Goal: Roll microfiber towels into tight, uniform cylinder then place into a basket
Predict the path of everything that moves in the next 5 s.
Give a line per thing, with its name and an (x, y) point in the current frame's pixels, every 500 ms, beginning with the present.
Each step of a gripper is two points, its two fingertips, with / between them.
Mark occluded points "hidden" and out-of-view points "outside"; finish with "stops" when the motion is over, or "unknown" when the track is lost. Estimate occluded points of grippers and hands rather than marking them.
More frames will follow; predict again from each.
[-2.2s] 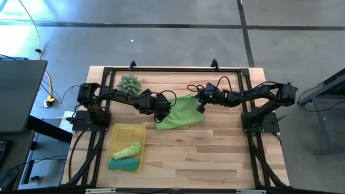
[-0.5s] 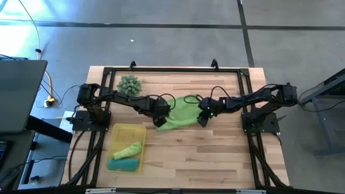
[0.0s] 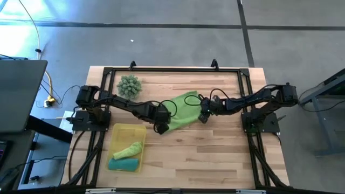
robot's left gripper: (159, 116)/(161, 120) (170, 124)/(173, 127) (166, 126)/(169, 129) (179, 138)/(181, 142) (169, 123)/(169, 128) (158, 119)/(159, 123) (165, 126)/(166, 130) (172, 125)/(172, 130) (170, 130)/(170, 135) (171, 135)/(170, 139) (173, 133)/(171, 137)
robot's right gripper: (200, 110)/(202, 107) (203, 100)/(206, 97) (199, 115)/(201, 111) (195, 101)/(197, 97) (190, 111)/(192, 107) (190, 114)/(193, 111) (192, 106)/(195, 103) (193, 105)/(195, 101) (203, 129)/(202, 125) (206, 132)/(203, 127) (211, 138)/(208, 134)

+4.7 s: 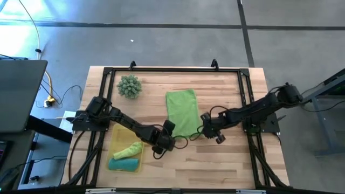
robot's left gripper: (172, 133)/(170, 137) (175, 133)/(173, 137) (174, 139)/(172, 143) (174, 139)/(172, 143) (174, 139)/(172, 144) (173, 140)/(173, 143) (174, 144)/(174, 144) (173, 141)/(173, 141) (171, 137)/(171, 137) (176, 135)/(176, 135) (175, 133)/(175, 133)
robot's right gripper: (206, 134)/(203, 130) (214, 139)/(212, 135) (207, 137)/(205, 133) (204, 138)/(201, 134) (201, 138)/(198, 133) (200, 136)/(199, 132) (200, 136)/(200, 136) (198, 132)/(198, 132) (197, 130)/(197, 130) (194, 124)/(194, 124) (195, 126)/(195, 126)

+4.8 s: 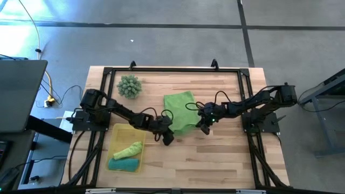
robot's left gripper: (173, 133)/(173, 133) (172, 131)/(172, 131) (173, 127)/(173, 127) (170, 128)/(170, 128) (169, 127)/(170, 128) (170, 128)/(170, 128) (169, 128)/(170, 128) (170, 128)/(170, 128) (170, 128)/(170, 128) (170, 131)/(170, 132) (168, 126)/(169, 130)
robot's right gripper: (195, 126)/(195, 126) (197, 128)/(197, 128) (196, 129)/(196, 129) (197, 129)/(197, 129) (197, 132)/(197, 130) (184, 130)/(183, 127) (194, 131)/(194, 129) (196, 130)/(196, 128) (194, 133)/(193, 127) stops

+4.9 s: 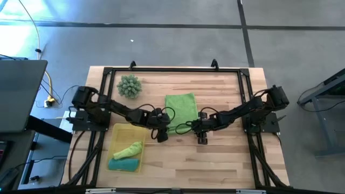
green microfiber towel: (182, 114) (182, 113) (182, 114) (182, 120) (182, 120) (183, 119) (184, 118) (184, 118) (185, 118) (187, 118) (189, 117)
robot's left gripper: (168, 125)/(169, 129) (171, 130)/(171, 135) (171, 128)/(171, 134) (170, 138)/(170, 138) (171, 137)/(171, 137) (170, 132)/(170, 132) (170, 131)/(170, 131) (170, 131)/(170, 131) (171, 133)/(171, 133) (172, 126)/(172, 130) (173, 130)/(171, 134)
robot's right gripper: (194, 133)/(194, 128) (193, 133)/(193, 128) (193, 133)/(193, 128) (194, 137)/(194, 135) (196, 140)/(196, 140) (196, 137)/(196, 136) (194, 138)/(192, 134) (193, 137)/(192, 132) (195, 136)/(195, 132) (196, 135)/(196, 135) (196, 135)/(196, 135)

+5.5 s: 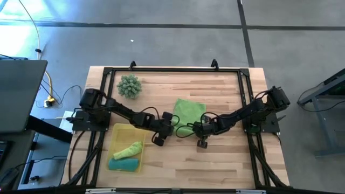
green microfiber towel: (189, 117) (186, 119) (184, 120) (185, 120) (185, 120) (183, 120) (182, 122) (181, 123) (181, 125) (181, 126) (182, 128)
robot's left gripper: (174, 128)/(172, 134) (173, 133)/(173, 133) (172, 137)/(172, 139) (171, 127)/(170, 132) (172, 131)/(171, 136) (172, 131)/(172, 134) (169, 139)/(169, 139) (170, 139)/(170, 139) (170, 139)/(170, 139) (168, 139)/(168, 141) (169, 141)/(168, 144)
robot's right gripper: (196, 135)/(196, 134) (196, 134)/(196, 134) (195, 135)/(195, 135) (195, 136)/(195, 135) (195, 136)/(195, 135) (195, 136)/(195, 135) (197, 136)/(197, 132) (194, 141)/(193, 136) (192, 142)/(192, 136) (192, 142)/(192, 142) (194, 143)/(194, 142)

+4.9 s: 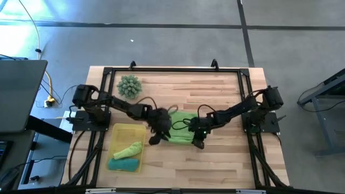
robot's left gripper: (170, 139)/(169, 141) (170, 140)/(169, 144) (169, 143)/(168, 146) (170, 139)/(168, 145) (173, 134)/(171, 139) (173, 131)/(172, 136) (169, 134)/(169, 135) (167, 139)/(167, 140) (167, 138)/(167, 138) stops
robot's right gripper: (194, 143)/(194, 143) (193, 142)/(193, 142) (193, 141)/(193, 141) (192, 141)/(192, 141) (192, 141)/(192, 141) (192, 141)/(192, 141) (192, 143)/(192, 141) (194, 144)/(193, 142) (192, 146)/(191, 141) (191, 140)/(190, 135) (191, 138)/(191, 134)

